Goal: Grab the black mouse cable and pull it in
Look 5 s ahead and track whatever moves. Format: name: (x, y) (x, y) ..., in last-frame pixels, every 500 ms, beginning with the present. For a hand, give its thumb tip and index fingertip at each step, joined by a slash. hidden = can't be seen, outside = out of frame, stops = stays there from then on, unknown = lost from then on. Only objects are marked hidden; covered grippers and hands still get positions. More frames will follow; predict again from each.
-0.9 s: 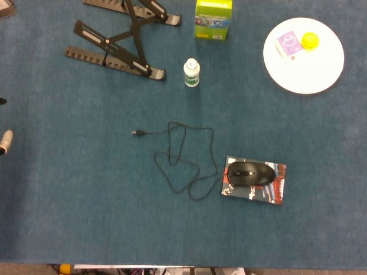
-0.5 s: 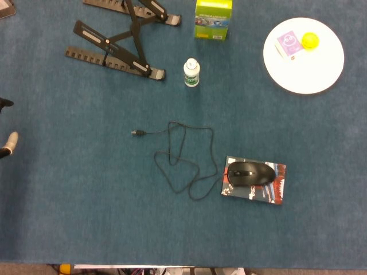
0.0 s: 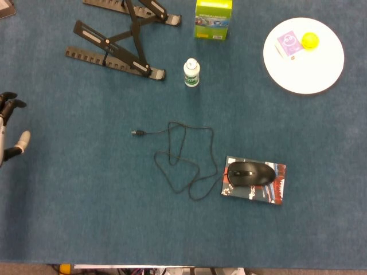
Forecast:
five-fingered robot hand: (28, 132)/(25, 105) (55, 135)/(55, 115) (82, 138)/(82, 122) (100, 136)/(102, 121) (110, 135)/(112, 120) (122, 139)/(123, 125) (138, 141)/(139, 127) (143, 137)/(144, 123) (140, 137)/(141, 125) (139, 138)/(139, 127) (140, 138)/(139, 131)

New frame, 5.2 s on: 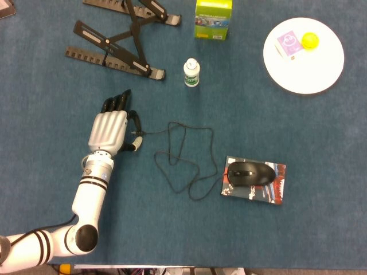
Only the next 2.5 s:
black mouse cable: (181, 156) (181, 156) (182, 156) (185, 160) (186, 175) (183, 187)
five-fingered robot hand: (140, 137)/(139, 132) (139, 134)/(139, 131) (143, 135)/(143, 131) (150, 146)/(151, 142) (150, 180)/(151, 175) (146, 203)/(147, 198)

